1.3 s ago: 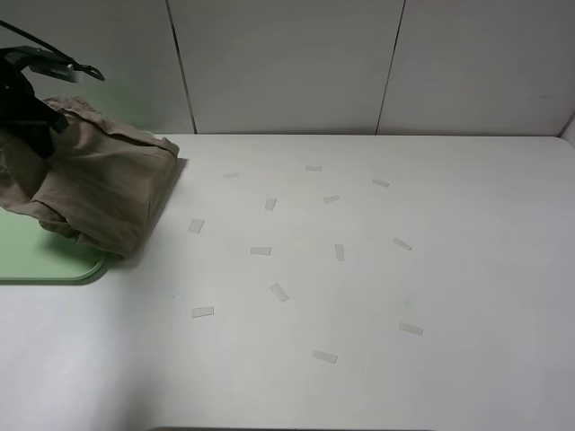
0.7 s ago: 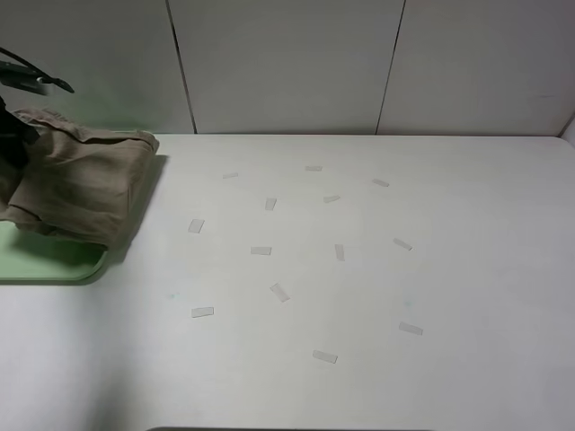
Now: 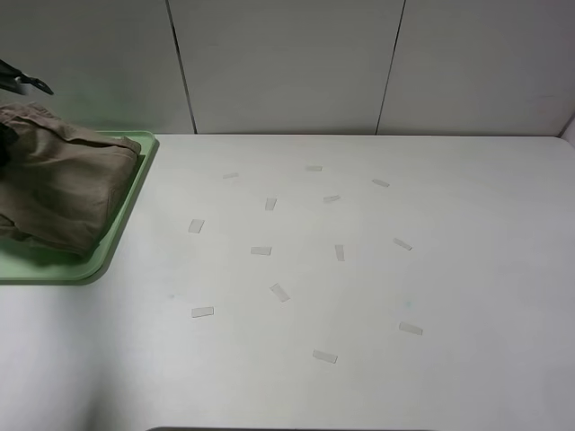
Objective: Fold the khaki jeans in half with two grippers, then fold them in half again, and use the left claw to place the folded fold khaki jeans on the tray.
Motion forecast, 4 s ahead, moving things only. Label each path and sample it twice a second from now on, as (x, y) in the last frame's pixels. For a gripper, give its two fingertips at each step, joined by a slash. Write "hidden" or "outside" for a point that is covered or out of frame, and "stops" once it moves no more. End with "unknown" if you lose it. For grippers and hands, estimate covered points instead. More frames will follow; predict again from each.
folded khaki jeans: (49, 181) (52, 188) (54, 193) stops
left gripper: (3, 166)/(0, 171) (22, 165)/(2, 163) (37, 163)/(3, 158) outside outside outside outside outside outside

